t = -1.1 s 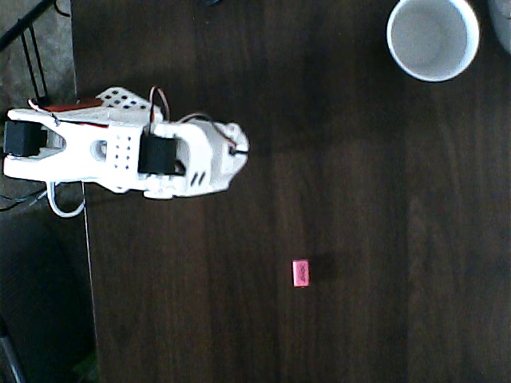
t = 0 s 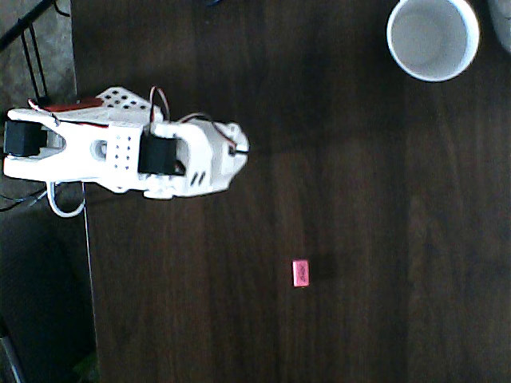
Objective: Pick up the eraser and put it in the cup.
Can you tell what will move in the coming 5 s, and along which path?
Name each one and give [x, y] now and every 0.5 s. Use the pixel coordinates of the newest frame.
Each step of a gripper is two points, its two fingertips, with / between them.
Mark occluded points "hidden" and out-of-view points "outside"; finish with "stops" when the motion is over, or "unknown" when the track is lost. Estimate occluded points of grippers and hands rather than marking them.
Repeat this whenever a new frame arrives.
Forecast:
white robot gripper: [238, 155]/[238, 148] [238, 155]/[238, 148] [238, 152]/[238, 145] [249, 170]/[251, 163] [287, 231]/[299, 217] [281, 282]/[295, 262] [294, 291]/[311, 268] [281, 280]/[295, 257] [293, 281]/[305, 263] [298, 284]/[306, 270] [339, 231]/[345, 215]

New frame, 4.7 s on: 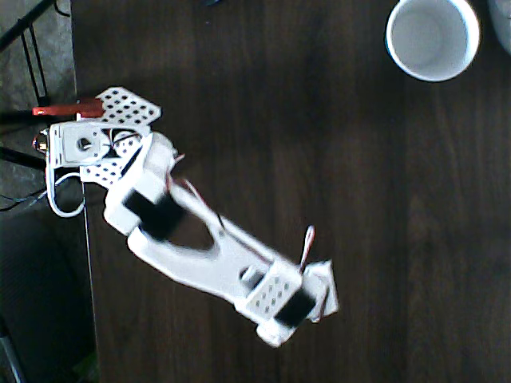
pink eraser: hidden hidden hidden [458, 30] [436, 31] [422, 34] hidden [410, 42] stops
white robot gripper: [300, 287]/[309, 273] [364, 194]/[369, 177] [428, 101]/[429, 80] [452, 41]/[452, 20] [430, 41]/[431, 22] [427, 47]/[435, 3] [440, 39]/[441, 30] [327, 136]/[327, 128] [281, 142]/[281, 135] [243, 147]/[243, 140] [239, 145]/[239, 139]

